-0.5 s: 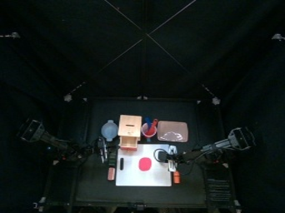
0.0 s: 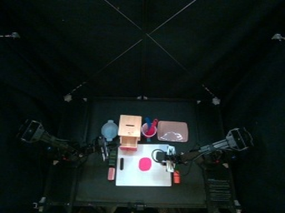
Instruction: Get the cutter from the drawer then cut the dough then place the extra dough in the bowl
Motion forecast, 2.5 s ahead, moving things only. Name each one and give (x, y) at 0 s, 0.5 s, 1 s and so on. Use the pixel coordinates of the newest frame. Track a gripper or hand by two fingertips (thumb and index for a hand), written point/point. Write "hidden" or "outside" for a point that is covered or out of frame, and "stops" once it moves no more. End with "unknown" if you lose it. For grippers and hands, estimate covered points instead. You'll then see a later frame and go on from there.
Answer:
left gripper: (120, 144)/(120, 145) (126, 128)/(126, 129) (131, 109)/(131, 111) (135, 114)/(135, 115) (133, 117)/(133, 118) (132, 118)/(132, 119)
right gripper: (157, 161)/(157, 160) (144, 167)/(144, 165) (130, 163)/(130, 161) (129, 158)/(129, 157) (129, 156)/(129, 154) (129, 152)/(129, 150)
human hand: outside outside (89, 211)/(98, 200) (94, 205)/(105, 195) (94, 209)/(106, 199) (94, 209)/(105, 200)

